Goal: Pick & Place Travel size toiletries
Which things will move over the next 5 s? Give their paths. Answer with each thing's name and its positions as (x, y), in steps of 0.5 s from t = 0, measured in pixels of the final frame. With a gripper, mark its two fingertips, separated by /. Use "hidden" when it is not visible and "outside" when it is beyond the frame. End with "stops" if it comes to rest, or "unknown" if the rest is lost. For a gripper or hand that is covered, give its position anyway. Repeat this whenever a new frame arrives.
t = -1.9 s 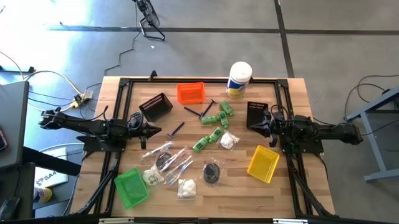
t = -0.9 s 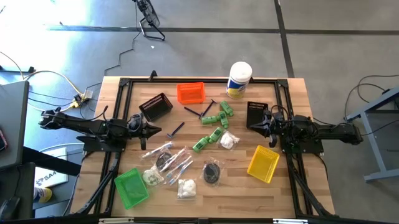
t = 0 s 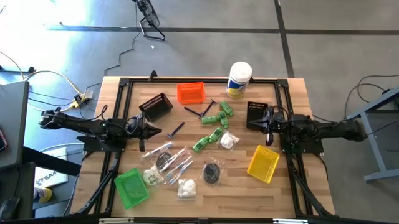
robot's right gripper: (250, 123)/(250, 123) (243, 124)/(243, 124) (234, 124)/(234, 124) (228, 133)/(228, 133) (228, 142)/(228, 142) (227, 143)/(227, 143) (227, 143)/(227, 141) (226, 146)/(230, 136) (227, 151)/(230, 141) (227, 152)/(230, 143) (228, 149)/(229, 145)

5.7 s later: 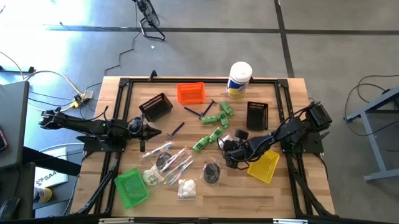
bag of white cotton balls: (226, 141) (223, 140) (221, 138) (222, 133) (222, 130) (222, 128) (227, 122) (232, 117) (241, 110) (250, 106) (252, 107)
robot's right gripper: (228, 148)/(228, 148) (226, 148)/(226, 148) (226, 143)/(226, 143) (227, 137)/(227, 137) (227, 133)/(227, 133) (225, 132)/(225, 132) (224, 131)/(224, 131) (231, 123)/(231, 123) (243, 113)/(243, 113) (254, 109)/(254, 109) (256, 113)/(256, 113)

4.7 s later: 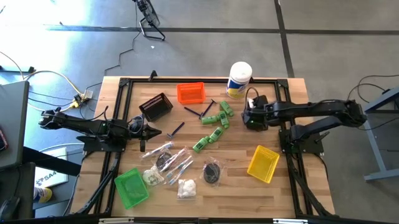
bag of white cotton balls: (252, 105) (252, 109) hidden hidden hidden hidden hidden hidden (255, 117) stops
robot's right gripper: (255, 109)/(255, 109) (256, 114)/(256, 114) (257, 117)/(257, 117) (256, 117)/(257, 117) (256, 119)/(260, 117) (240, 118)/(241, 117) (224, 123)/(224, 123) (224, 130)/(224, 130) stops

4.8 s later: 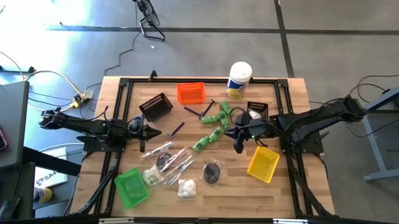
robot's right gripper: (224, 133)/(224, 132) (223, 132)/(223, 131) (223, 132)/(223, 131) (219, 138)/(219, 138) (214, 142)/(214, 142) (212, 136)/(212, 136) (213, 134)/(213, 131) (213, 139)/(212, 127) (216, 142)/(214, 132) (219, 143)/(217, 133) (219, 144)/(217, 135)

